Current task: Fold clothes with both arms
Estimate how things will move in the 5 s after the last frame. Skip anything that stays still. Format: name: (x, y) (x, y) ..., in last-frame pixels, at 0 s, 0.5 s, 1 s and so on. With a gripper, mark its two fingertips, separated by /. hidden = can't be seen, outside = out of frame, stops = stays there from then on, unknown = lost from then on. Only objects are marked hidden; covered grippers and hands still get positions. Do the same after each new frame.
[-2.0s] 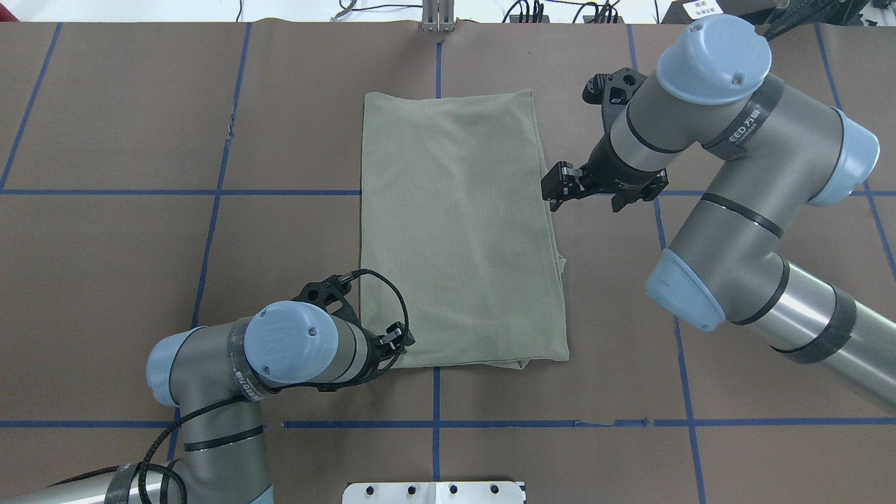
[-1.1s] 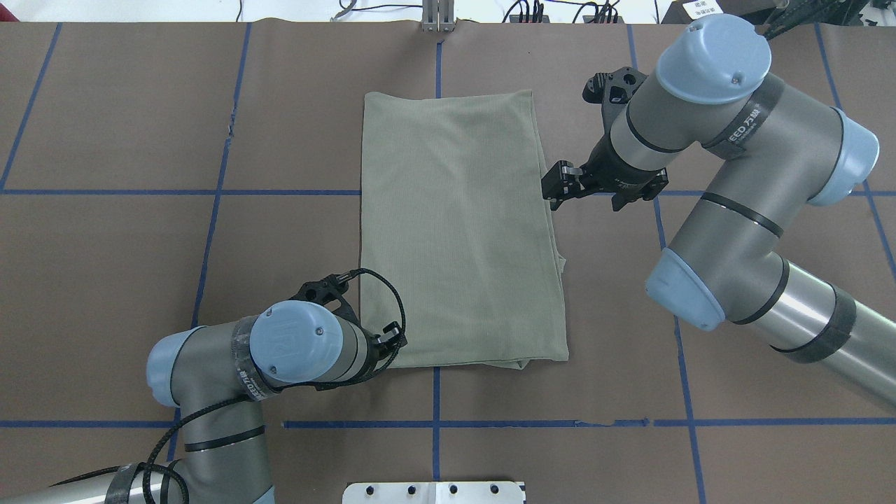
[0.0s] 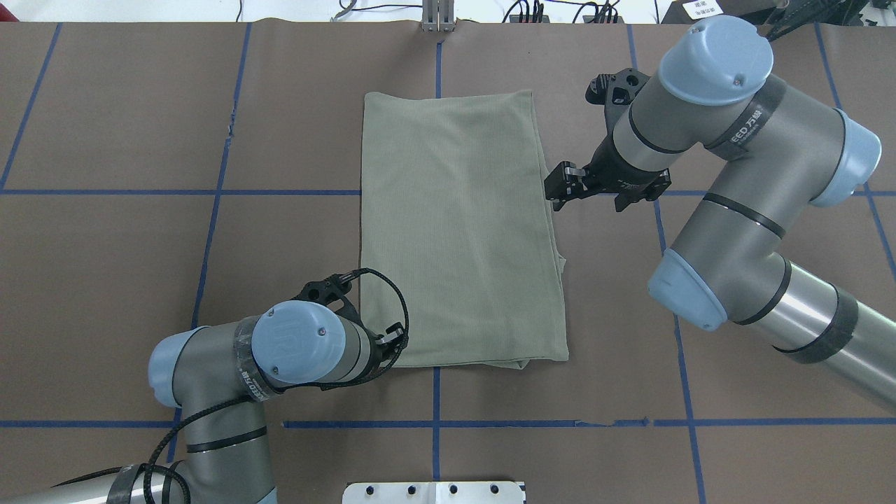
olive green garment: (459, 232) (459, 232) (458, 234) (456, 237) (455, 240) (454, 243) (453, 250) stops
robot's left gripper: (364, 368)/(393, 351) (378, 357)/(381, 355) (375, 358)/(378, 357) (374, 360)/(377, 358) (376, 360)/(379, 359) (378, 368)/(381, 366) (382, 384)/(385, 382) stops
robot's right gripper: (557, 206)/(614, 206) (558, 206)/(614, 207) (558, 225)/(615, 229) (523, 299)/(581, 311) (507, 337)/(560, 364) (508, 346)/(553, 382) (511, 348)/(555, 384) (512, 352)/(556, 388) (513, 360)/(557, 394) (513, 362)/(556, 395) (519, 368)/(548, 391)

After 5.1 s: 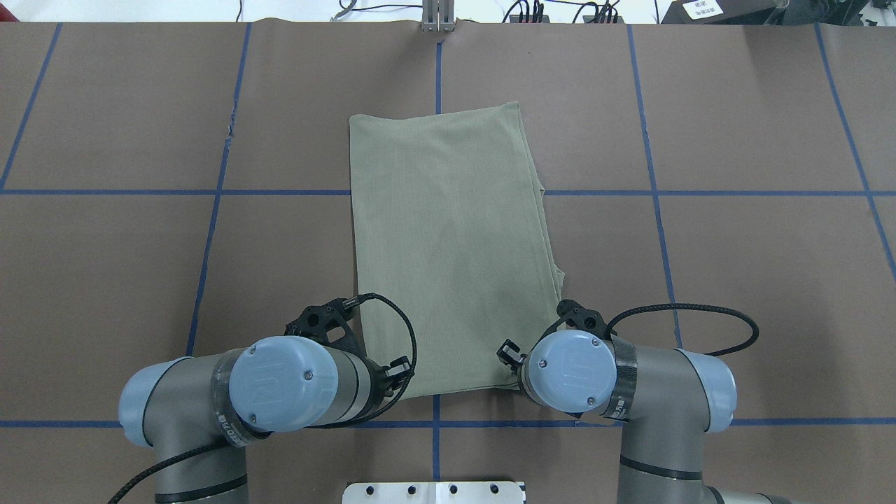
olive green garment: (452, 252) (452, 258) (452, 268) (451, 278) (450, 288) (448, 296) (449, 270) (449, 246) (446, 238) stops
robot's left gripper: (384, 389)/(387, 388) (384, 390)/(387, 388) (384, 390)/(387, 389) (384, 395)/(387, 393) (376, 421)/(379, 419) (367, 412)/(371, 410) (355, 311)/(358, 309) (363, 241)/(366, 240) (361, 208)/(364, 207) (358, 179)/(372, 171) (308, 126)/(352, 101)
robot's right gripper: (520, 369)/(548, 391) (526, 376)/(538, 385) (525, 379)/(527, 380) (517, 379)/(518, 381) (515, 390)/(516, 391) (516, 374)/(517, 376) (516, 284)/(517, 285) (507, 215)/(508, 216) (502, 188)/(504, 189) (492, 169)/(498, 175) (493, 119)/(522, 157)

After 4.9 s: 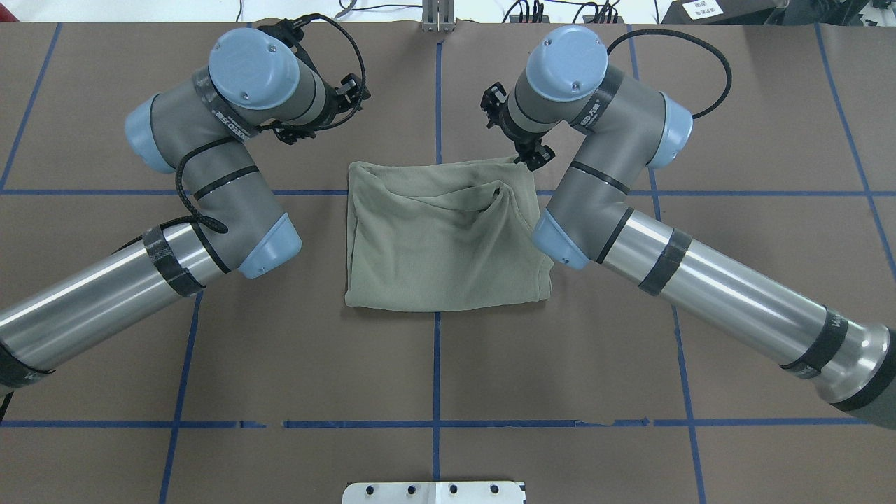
robot's left gripper: (315, 130)/(354, 107) (282, 112)/(330, 92) (161, 66)/(214, 59) outside/(34, 70) outside outside outside outside outside outside outside
robot's right gripper: (493, 126)/(518, 158) (488, 113)/(523, 151) (557, 82)/(606, 106) (757, 72)/(812, 79) outside outside outside outside outside outside outside

